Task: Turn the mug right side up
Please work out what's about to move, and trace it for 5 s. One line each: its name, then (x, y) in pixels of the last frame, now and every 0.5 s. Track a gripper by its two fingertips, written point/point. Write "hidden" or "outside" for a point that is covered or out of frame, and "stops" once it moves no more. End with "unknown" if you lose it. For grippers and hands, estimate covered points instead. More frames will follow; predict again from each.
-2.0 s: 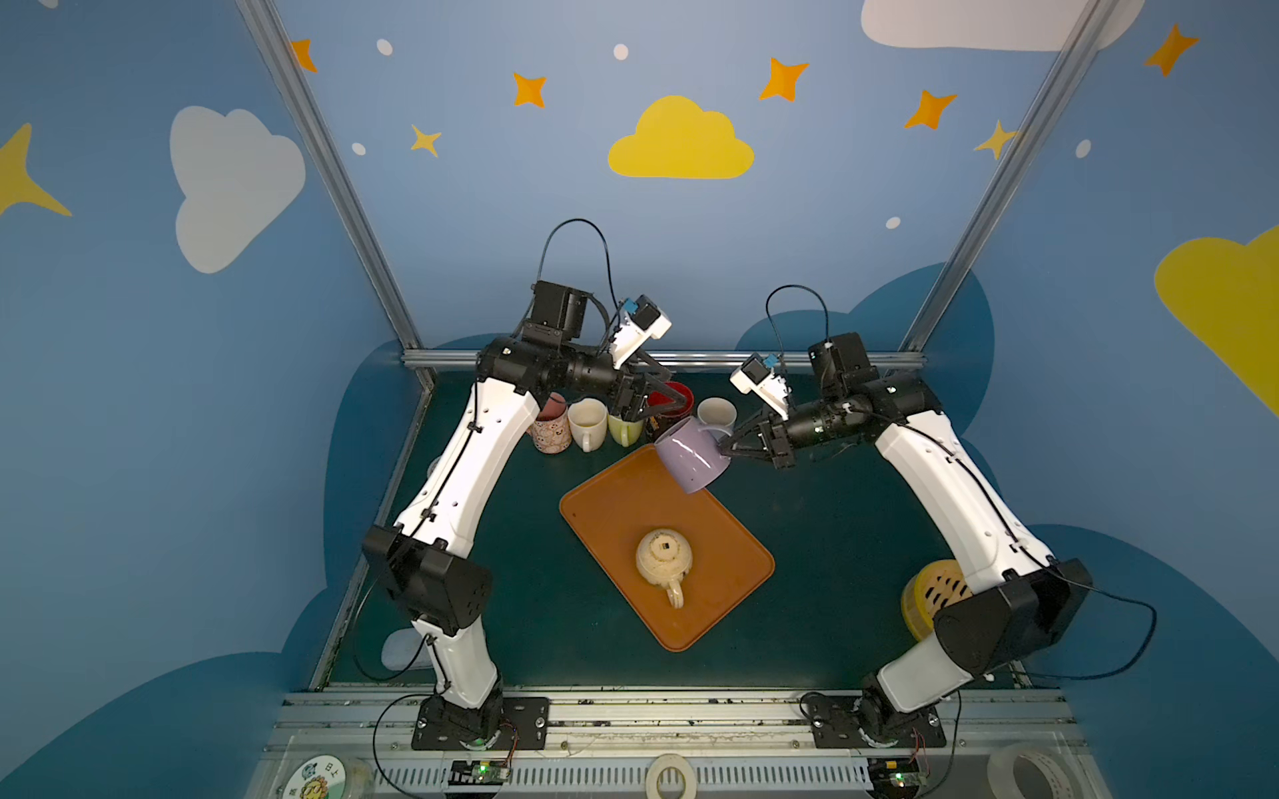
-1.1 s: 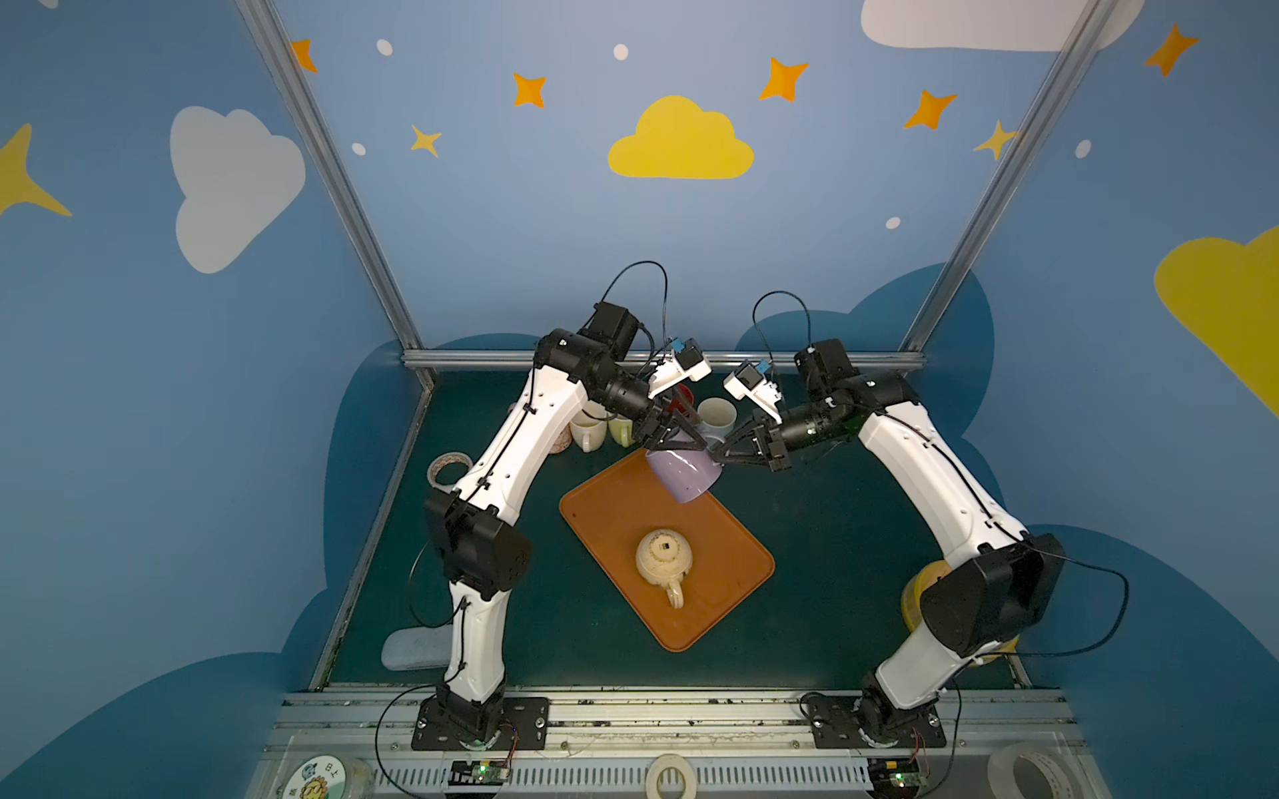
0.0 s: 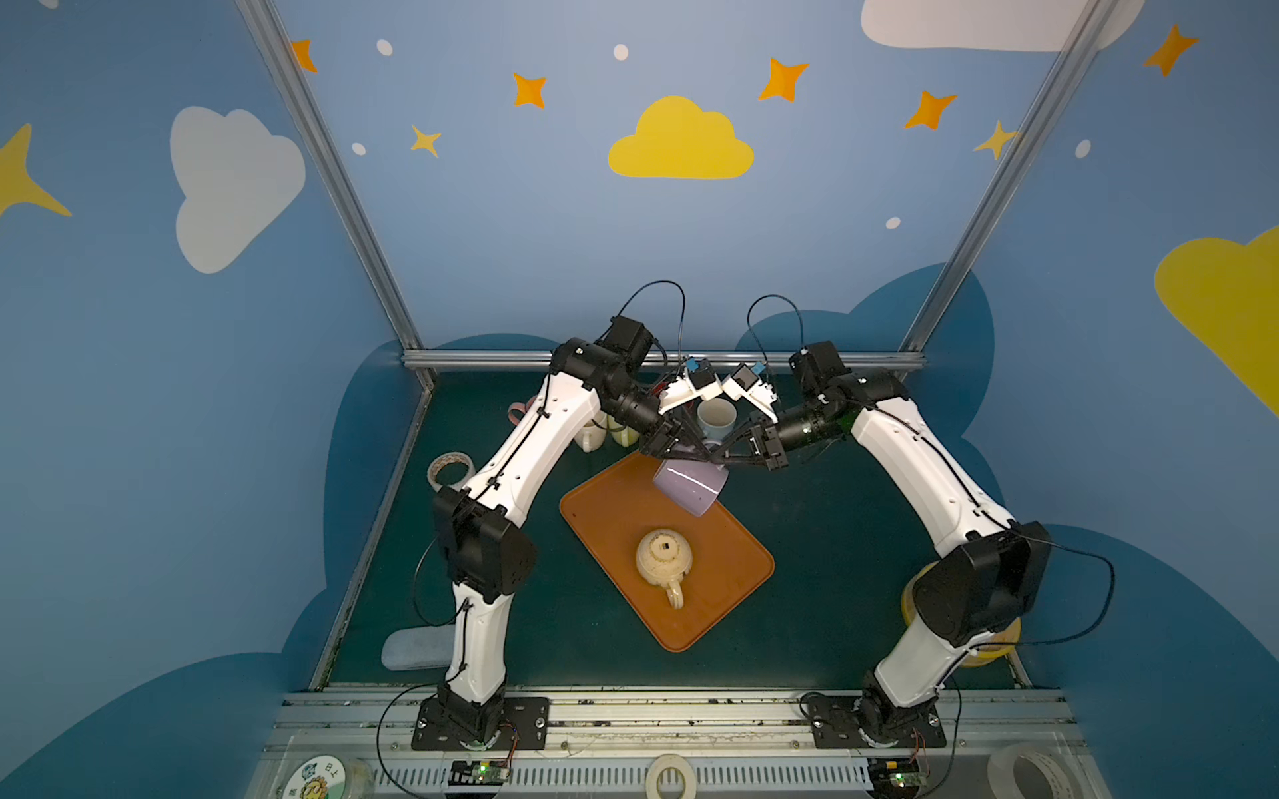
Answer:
purple mug: (690, 483) (691, 483) (690, 503) (682, 480) (684, 461) (689, 445) (695, 429) (694, 442) (693, 427) (621, 480) (646, 467)
left gripper: (709, 451)/(695, 461) (709, 451)/(695, 461) (707, 467)/(691, 477) (693, 452)/(679, 465) (695, 441)/(680, 453) (703, 433)/(685, 442) (711, 424)/(691, 430) (715, 429)/(695, 435) (699, 401)/(684, 415) (610, 457)/(601, 473) (629, 450)/(621, 464)
right gripper: (713, 451)/(715, 461) (713, 449)/(715, 461) (709, 437)/(712, 457) (733, 420)/(735, 436) (740, 413)/(742, 431) (739, 411)/(741, 433) (738, 408)/(739, 435) (730, 415)/(732, 443) (763, 438)/(765, 457) (754, 456)/(758, 472) (771, 456)/(777, 472)

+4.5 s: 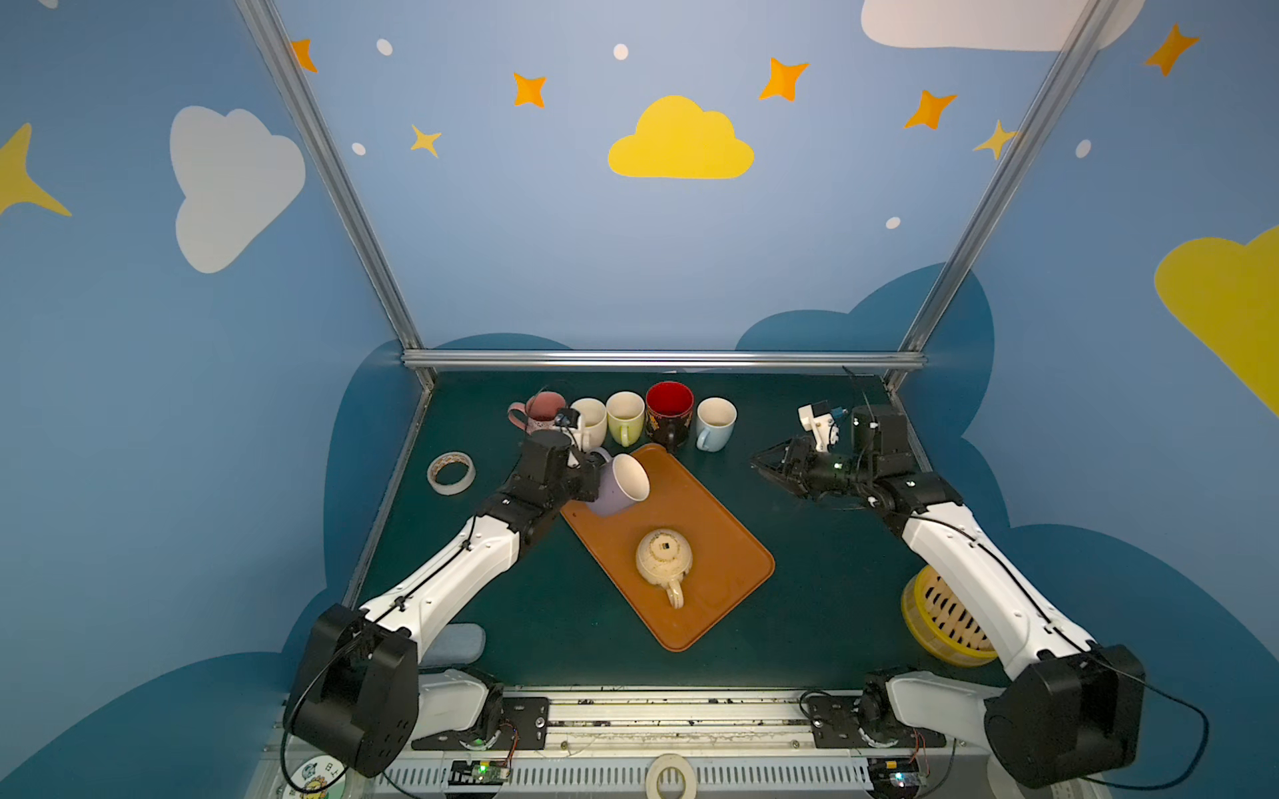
purple mug: (616, 483) (648, 465) (681, 447) (713, 429) (773, 447) (799, 445) (795, 451) (793, 447) (793, 447) (789, 447) (782, 445)
left gripper: (604, 461)/(596, 477) (631, 449)/(623, 463) (658, 436)/(650, 449) (685, 423)/(677, 435) (748, 435)/(741, 448) (775, 437)/(769, 449) (773, 443)/(765, 453) (775, 437)/(765, 443) (787, 413)/(787, 441) (752, 424)/(756, 462) (688, 458)/(690, 499)
right gripper: (753, 457)/(757, 473) (773, 456)/(778, 471) (792, 455)/(799, 469) (811, 453)/(819, 467) (848, 467)/(857, 481) (861, 469)/(869, 483) (857, 463)/(865, 479) (859, 461)/(867, 477) (856, 460)/(866, 476) (843, 453)/(853, 469) (823, 441)/(832, 459)

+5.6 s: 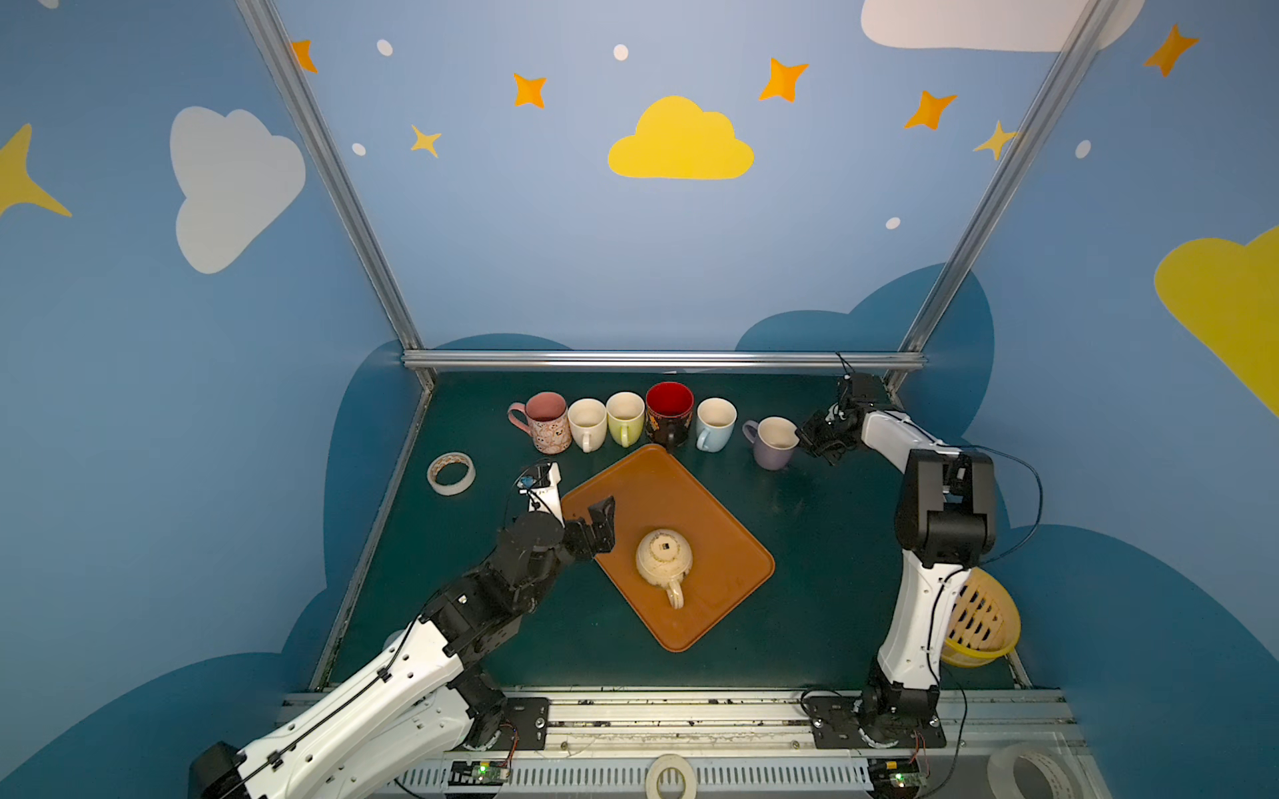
round beige mug: (664, 559) (664, 559) (664, 559) (675, 553) (686, 545) (690, 541) (687, 540) (685, 540) hidden hidden hidden
left gripper: (610, 499)/(611, 543) (612, 523)/(610, 561) (619, 554)/(614, 586) (643, 560)/(637, 589) (665, 552)/(657, 583) (671, 546)/(661, 581) (659, 543)/(651, 581) (648, 540)/(641, 581) (685, 551)/(679, 588) (713, 559)/(706, 591) (714, 557)/(706, 586)
right gripper: (799, 427)/(807, 447) (784, 425)/(792, 445) (799, 424)/(807, 441) (791, 451)/(795, 469) (766, 498)/(770, 520) (747, 532)/(752, 557) (735, 537)/(738, 566) (724, 543)/(725, 576) (761, 543)/(765, 566) (789, 544)/(797, 559) (789, 545)/(797, 559)

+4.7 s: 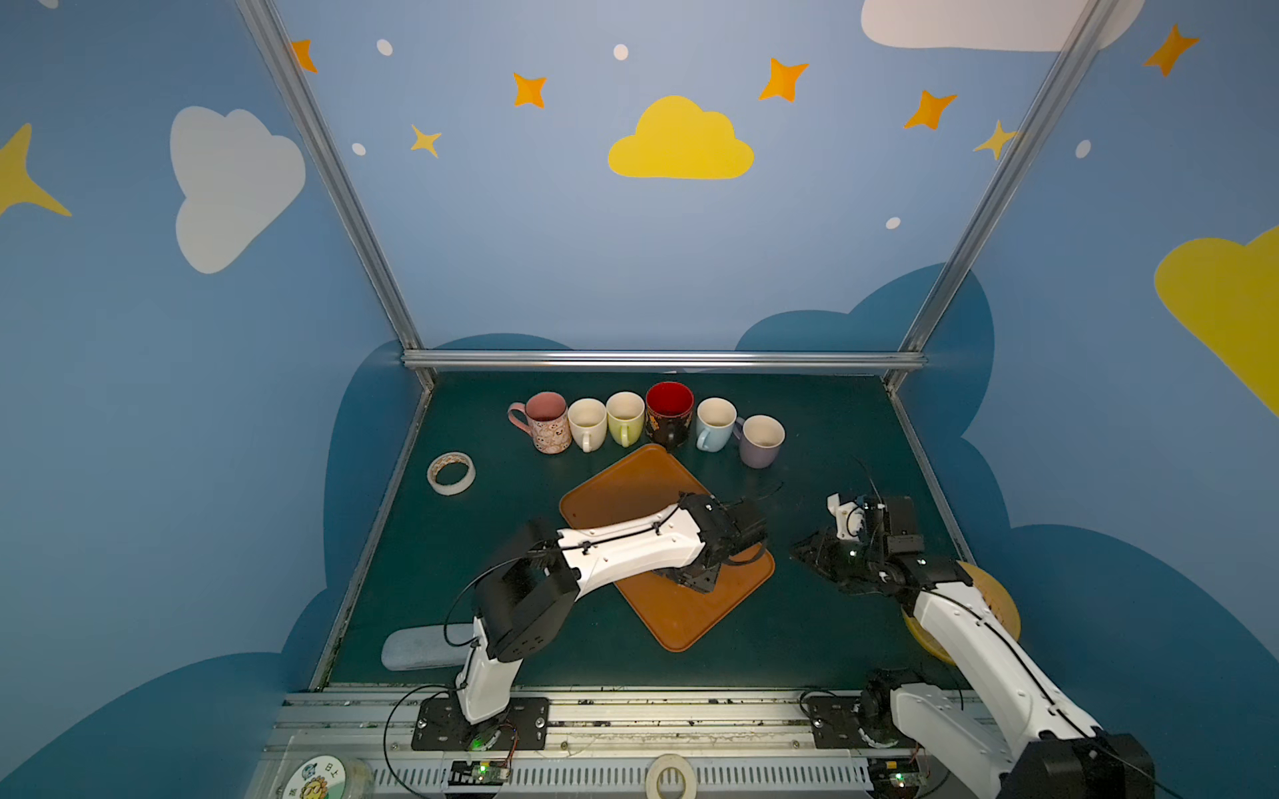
round beige mug: hidden hidden hidden hidden (659, 511) (654, 487) (660, 453) (673, 419) (683, 396) stops
left gripper: (713, 559)/(705, 589) (715, 556)/(707, 584) (705, 550)/(697, 578) (679, 539)/(672, 565) (661, 523)/(658, 543) (660, 499)/(651, 516) (669, 468)/(658, 484) (683, 433)/(671, 449) (691, 411)/(681, 427) stops
right gripper: (789, 545)/(797, 559) (788, 545)/(796, 559) (787, 545)/(795, 559) (784, 544)/(792, 559) (775, 541)/(783, 557) (756, 534)/(765, 548) (734, 513)/(742, 528) (714, 461)/(721, 480) (709, 411)/(712, 433) (703, 407)/(705, 429) (693, 413)/(697, 429)

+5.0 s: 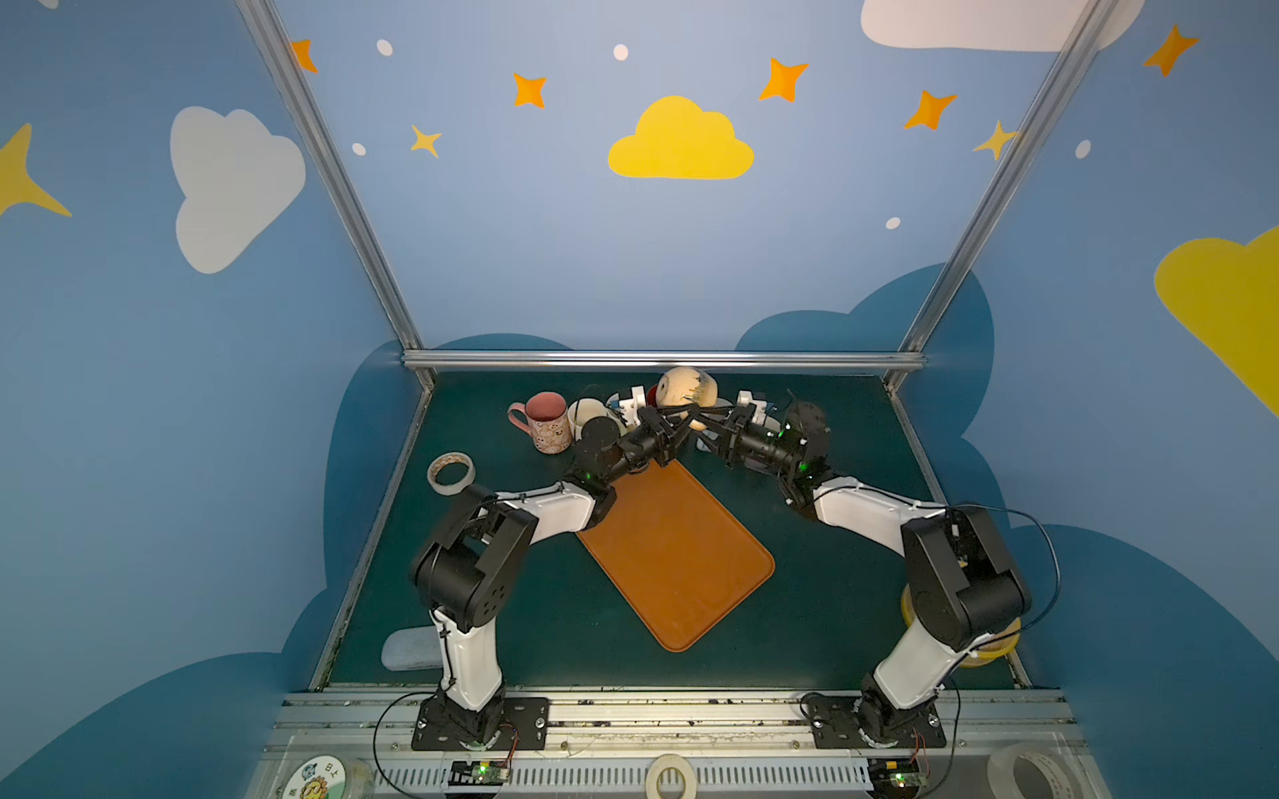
round beige mug: (685, 396) (690, 394) (679, 411) (691, 429) (703, 446) (745, 455) (807, 457) (833, 441) (816, 437) (808, 435) (805, 434)
left gripper: (695, 411)/(685, 427) (695, 413)/(687, 429) (690, 435)/(681, 453) (679, 449)/(667, 468) (669, 462)/(653, 483) (647, 480)/(632, 507) (617, 501)/(606, 536) (602, 511)/(594, 547) stops
right gripper: (693, 413)/(697, 429) (693, 415)/(697, 429) (687, 435)/(691, 447) (699, 450)/(703, 462) (711, 465)/(715, 476) (750, 471)/(754, 481) (807, 470)/(811, 481) (829, 451)/(835, 463) (815, 447)/(821, 459) (806, 445)/(813, 457) (804, 445)/(811, 460)

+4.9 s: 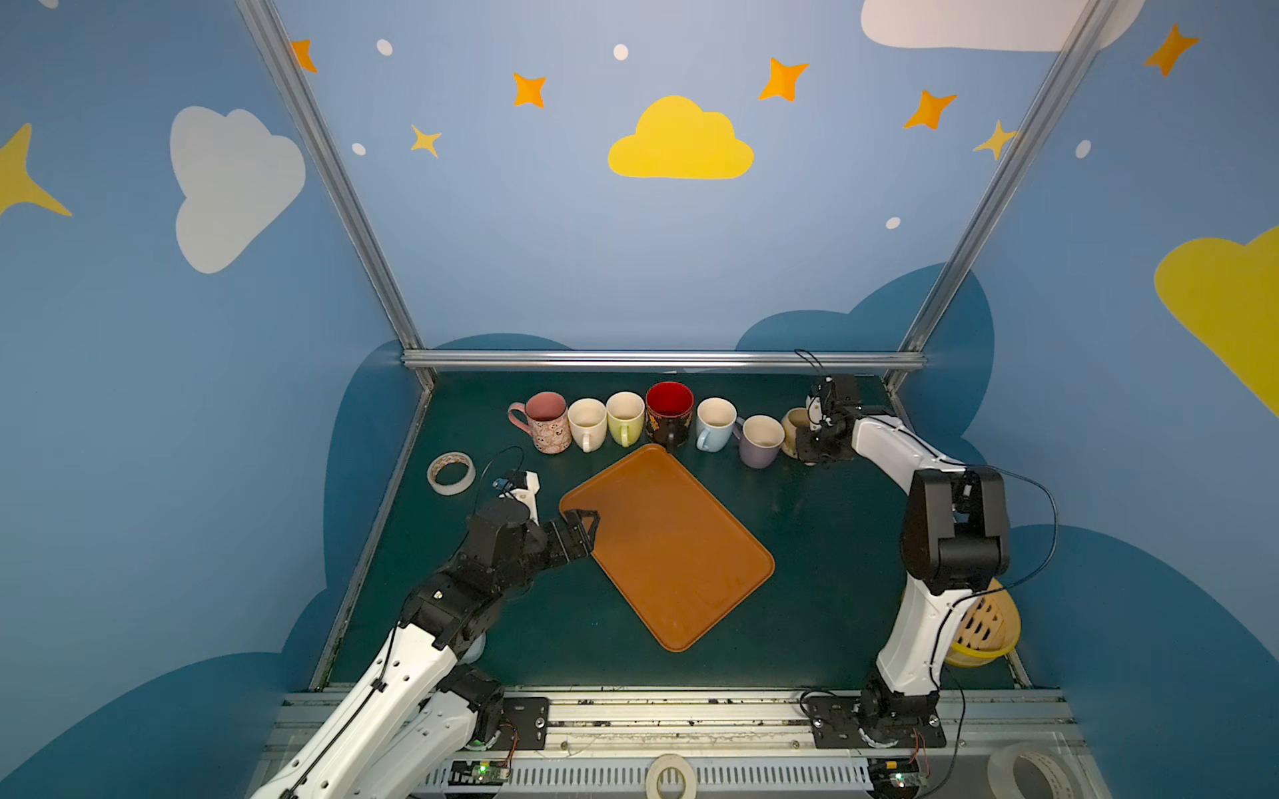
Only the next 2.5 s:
left gripper: (598, 513)/(589, 549) (577, 503)/(575, 540) (556, 493)/(561, 531) (532, 500)/(545, 533) (515, 497)/(526, 525) (522, 492)/(532, 520)
right gripper: (801, 443)/(809, 457) (816, 453)/(819, 472) (830, 462)/(829, 486) (827, 499)/(825, 527) (816, 507)/(815, 535) (815, 491)/(815, 517)

